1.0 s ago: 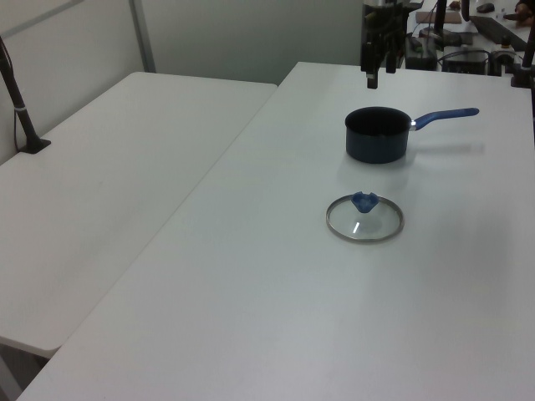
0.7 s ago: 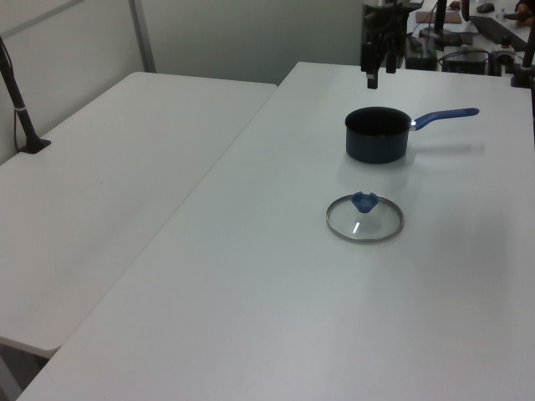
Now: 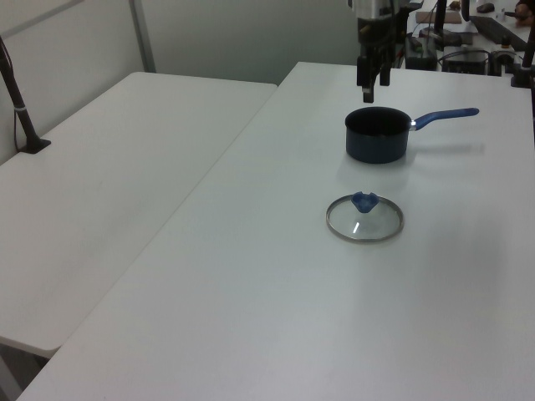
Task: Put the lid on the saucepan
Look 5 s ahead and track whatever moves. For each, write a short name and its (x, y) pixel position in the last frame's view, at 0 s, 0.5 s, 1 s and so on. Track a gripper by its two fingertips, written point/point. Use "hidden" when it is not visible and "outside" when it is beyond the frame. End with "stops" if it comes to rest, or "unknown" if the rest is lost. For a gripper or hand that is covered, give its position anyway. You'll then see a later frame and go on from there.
glass lid with blue knob: (364, 216) (364, 216) (365, 216) (365, 217) (363, 215) (361, 208) (367, 149) (383, 118) (384, 115) (381, 117) (379, 118)
gripper: (385, 86)/(369, 102) (374, 134)/(364, 154) (367, 178)/(361, 201) (370, 201)/(367, 222) (367, 200)/(364, 217) (364, 195)/(361, 210) (371, 130)/(366, 143) (390, 101)/(386, 111) (390, 100)/(385, 110) (388, 104)/(383, 114) (385, 104)/(379, 115)

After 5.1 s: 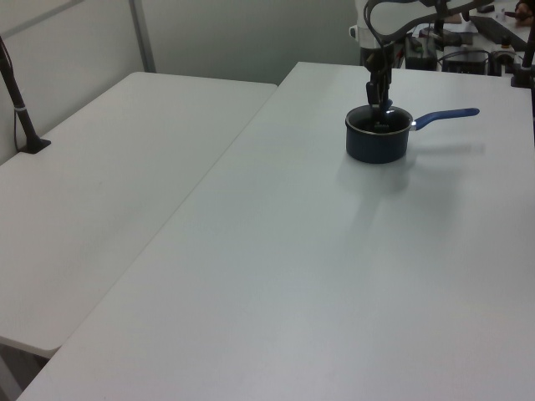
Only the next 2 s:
gripper: (385, 104)/(379, 115) (386, 99)/(376, 115) (378, 87)/(365, 104) (394, 70)/(380, 87) (410, 65)/(394, 82)

